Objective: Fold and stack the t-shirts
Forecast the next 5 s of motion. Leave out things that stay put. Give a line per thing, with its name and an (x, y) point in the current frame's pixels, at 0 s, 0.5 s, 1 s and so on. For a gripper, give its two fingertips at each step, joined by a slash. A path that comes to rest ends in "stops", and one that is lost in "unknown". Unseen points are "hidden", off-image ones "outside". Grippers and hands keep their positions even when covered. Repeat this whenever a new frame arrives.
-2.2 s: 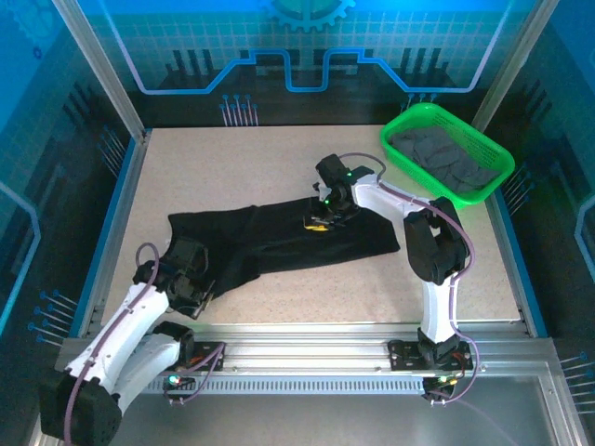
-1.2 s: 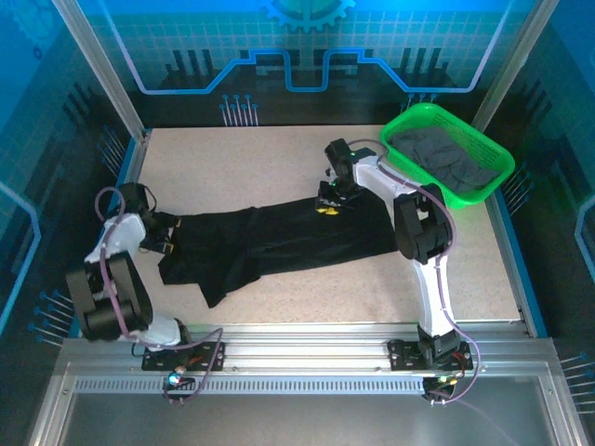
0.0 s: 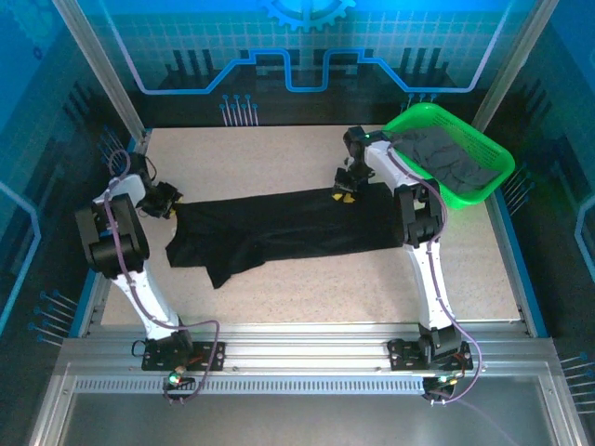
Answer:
black t-shirt: (282, 228) (282, 228) (282, 228) (282, 228) (282, 227) (284, 227) (286, 226) (287, 226) (294, 221) (307, 220) (314, 222)
robot's left gripper: (174, 211)/(180, 202) (194, 236)/(201, 227) (195, 252)/(204, 243) (201, 246)/(203, 244) (200, 235)/(201, 234) (199, 209)/(199, 208) (201, 214)/(201, 214) (188, 210)/(197, 202) (227, 234)/(231, 228) (270, 167)/(275, 160) (293, 157)/(300, 147)
robot's right gripper: (336, 198)/(344, 201) (311, 177)/(322, 181) (292, 186)/(302, 191) (291, 188)/(301, 193) (292, 190)/(302, 195) (295, 196)/(305, 201) (300, 201)/(311, 206) (349, 198)/(355, 200) (370, 214)/(372, 214) (354, 266)/(356, 267) (327, 263)/(333, 266)

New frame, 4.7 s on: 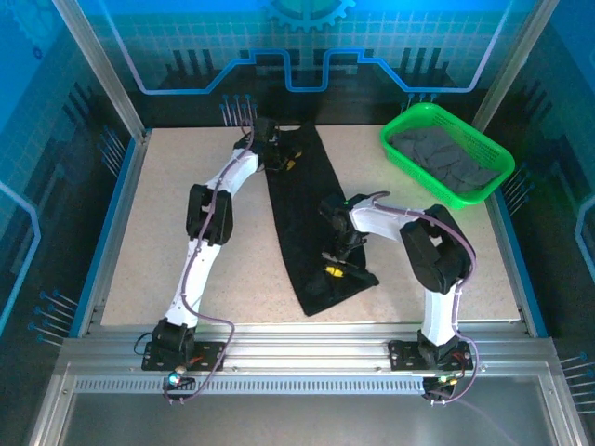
black t-shirt: (312, 221) (314, 222) (314, 222) (314, 222) (314, 222) (307, 219) (300, 216) (300, 198) (299, 189) stops
robot's left gripper: (292, 163)/(297, 155) (283, 163)/(292, 151) (286, 278)/(299, 270) (287, 310)/(302, 303) (293, 311)/(302, 307) (269, 310)/(269, 310) (267, 278)/(268, 278) (269, 214)/(269, 214) (272, 198)/(272, 198) (249, 210)/(257, 197) (264, 252)/(271, 239)
robot's right gripper: (333, 273)/(335, 274) (342, 242)/(354, 249) (360, 275)/(375, 278) (363, 290)/(374, 292) (366, 296)/(372, 297) (342, 303)/(343, 303) (333, 281)/(333, 282) (330, 213)/(331, 214) (327, 197)/(327, 197) (337, 173)/(355, 184) (332, 231)/(347, 241)

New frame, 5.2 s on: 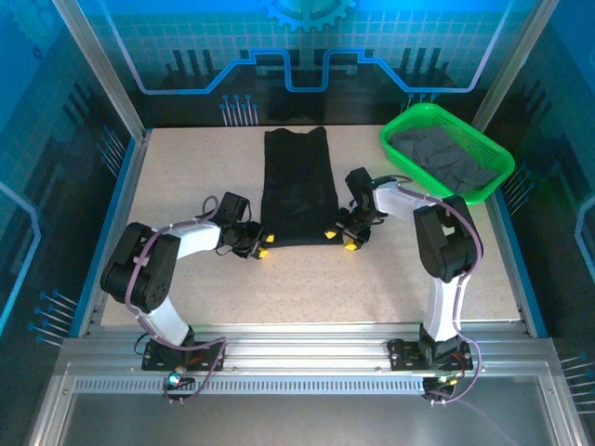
black t-shirt: (299, 189) (300, 190) (300, 192) (299, 197) (298, 201) (294, 197) (294, 197) (289, 187) (244, 173) (193, 160) (193, 159)
robot's left gripper: (267, 250)/(271, 241) (269, 236)/(269, 236) (264, 261)/(265, 261) (267, 228)/(268, 228) (266, 175)/(266, 174) (263, 173)/(269, 159) (303, 235)/(311, 215) (310, 215)/(311, 214) (239, 183)/(239, 182) (204, 182)/(204, 181) (203, 183)/(204, 176)
robot's right gripper: (330, 237)/(345, 246) (334, 233)/(334, 233) (336, 271)/(337, 271) (338, 237)/(339, 238) (333, 177)/(334, 177) (339, 160)/(352, 173) (352, 199)/(364, 210) (352, 205)/(364, 216) (349, 206)/(361, 217) (329, 198)/(341, 207) (316, 185)/(329, 194)

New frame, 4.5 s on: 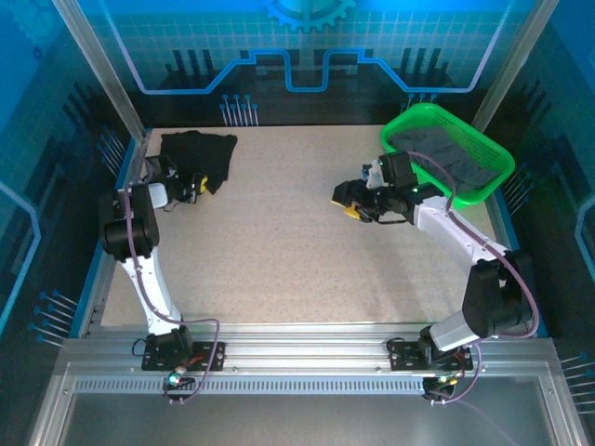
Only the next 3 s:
robot's left gripper: (205, 183)/(205, 181) (203, 181)/(204, 178) (183, 163)/(192, 134) (150, 213)/(179, 191) (177, 236)/(208, 226) (181, 229)/(210, 222) (186, 206)/(217, 203)
robot's right gripper: (332, 199)/(344, 209) (317, 186)/(328, 195) (328, 160)/(347, 176) (370, 175)/(403, 184) (389, 223)/(422, 222) (385, 218)/(417, 214) (385, 208)/(416, 204)

